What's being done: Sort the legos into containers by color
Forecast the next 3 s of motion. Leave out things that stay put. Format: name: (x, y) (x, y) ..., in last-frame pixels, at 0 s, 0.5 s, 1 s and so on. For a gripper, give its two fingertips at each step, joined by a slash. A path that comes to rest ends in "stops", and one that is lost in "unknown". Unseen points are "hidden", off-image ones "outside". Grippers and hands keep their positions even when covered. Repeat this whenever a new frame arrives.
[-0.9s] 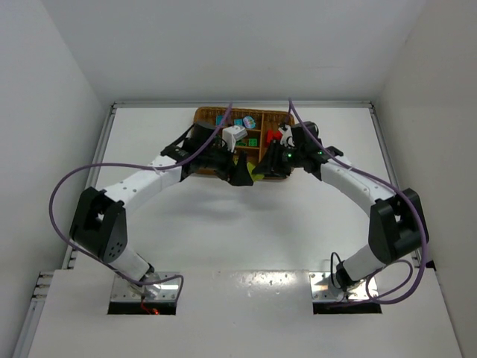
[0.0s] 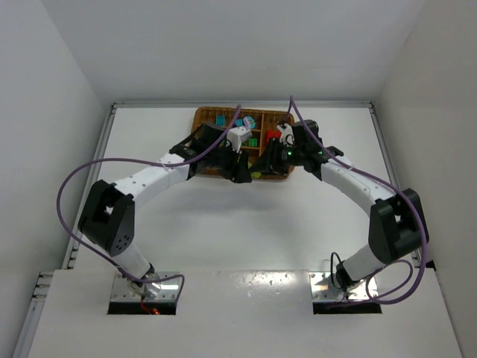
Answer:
long lime green lego: (255, 172) (254, 172) (250, 156) (247, 152) (248, 159) (252, 160) (254, 161)
small lime green lego: (249, 166) (248, 166) hidden (224, 161) stops
robot's left gripper: (244, 174)/(252, 180) (245, 175)/(251, 179) (225, 172)/(232, 174) (210, 158)/(229, 157) (191, 147)/(214, 143) (160, 145)/(185, 139) unknown
robot's right gripper: (250, 170)/(256, 172) (252, 168)/(257, 171) (251, 158)/(256, 162) (243, 146)/(249, 149) (242, 149)/(259, 155) (301, 138)/(328, 147) unknown

